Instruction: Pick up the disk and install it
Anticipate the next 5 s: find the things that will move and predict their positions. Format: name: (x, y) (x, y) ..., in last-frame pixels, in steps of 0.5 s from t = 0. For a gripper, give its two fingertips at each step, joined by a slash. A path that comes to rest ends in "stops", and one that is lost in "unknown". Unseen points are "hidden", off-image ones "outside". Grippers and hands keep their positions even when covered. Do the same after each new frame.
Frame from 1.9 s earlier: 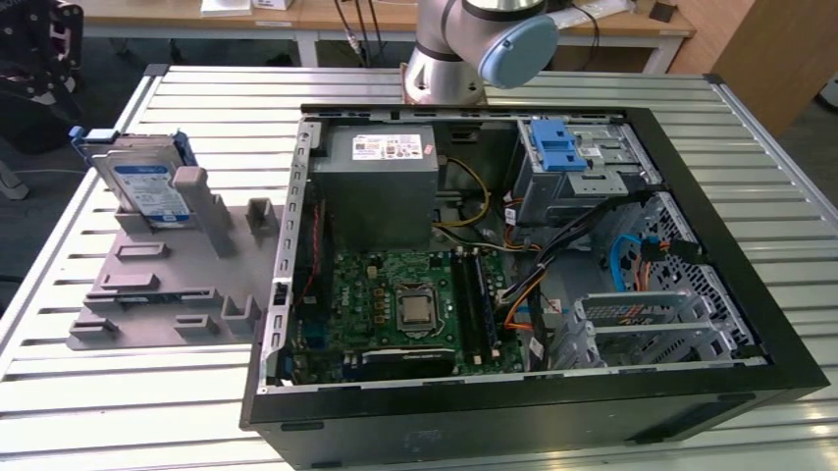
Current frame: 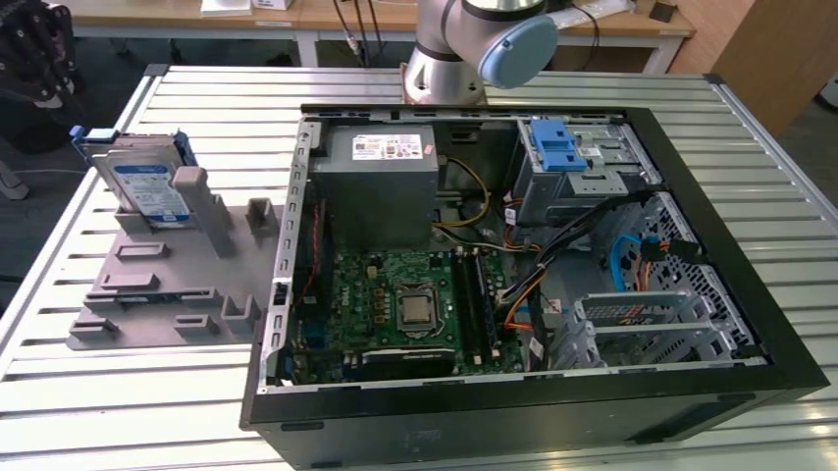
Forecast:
gripper: (78, 126)/(77, 127) (79, 127)/(79, 128) (82, 126)/(82, 127) (85, 123)/(80, 130) (91, 119)/(77, 136) (101, 115)/(78, 143) (105, 117)/(82, 146) (108, 118)/(85, 147) stops

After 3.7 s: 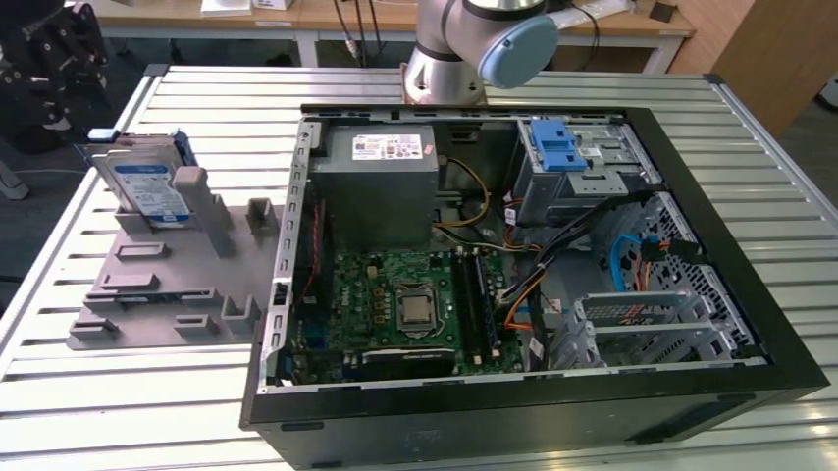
gripper: (109, 118)/(85, 147) (109, 119)/(86, 149) (111, 121)/(88, 150) (112, 123)/(90, 152) (114, 126)/(92, 155) (116, 129)/(94, 158) (117, 131)/(95, 160) (118, 133)/(96, 163) (119, 136)/(97, 165) stops

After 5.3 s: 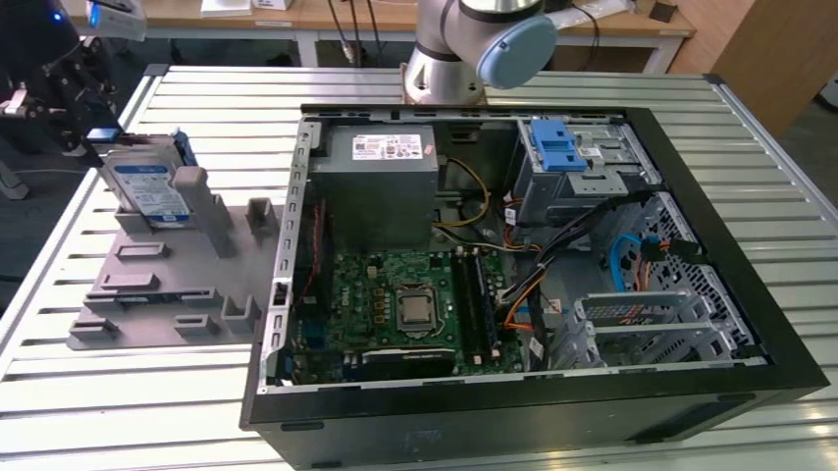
gripper: (118, 141)/(99, 170) (120, 144)/(101, 173) (120, 146)/(104, 175) (121, 146)/(105, 175) (122, 147)/(106, 176) (123, 149)/(108, 178) (123, 154)/(111, 176) (122, 158)/(113, 174) (121, 157)/(112, 173) stops

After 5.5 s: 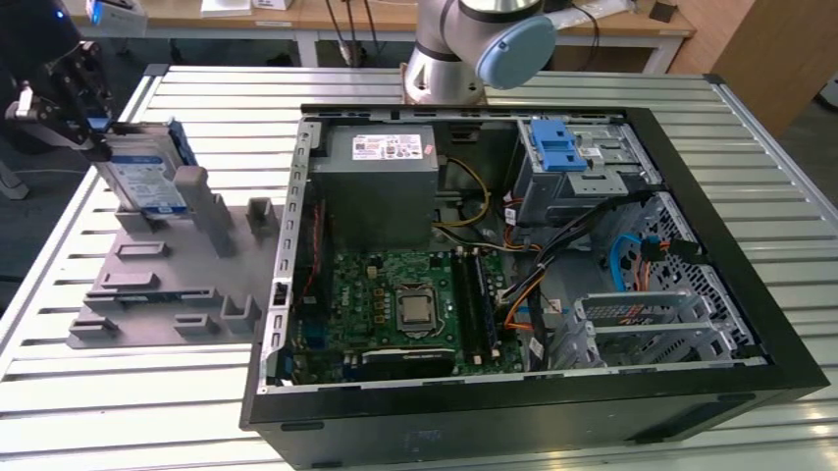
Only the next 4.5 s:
gripper: (115, 148)/(106, 164) (112, 144)/(103, 160) (111, 143)/(102, 159) (111, 142)/(102, 158) (110, 140)/(100, 156) (108, 138)/(99, 154) stops

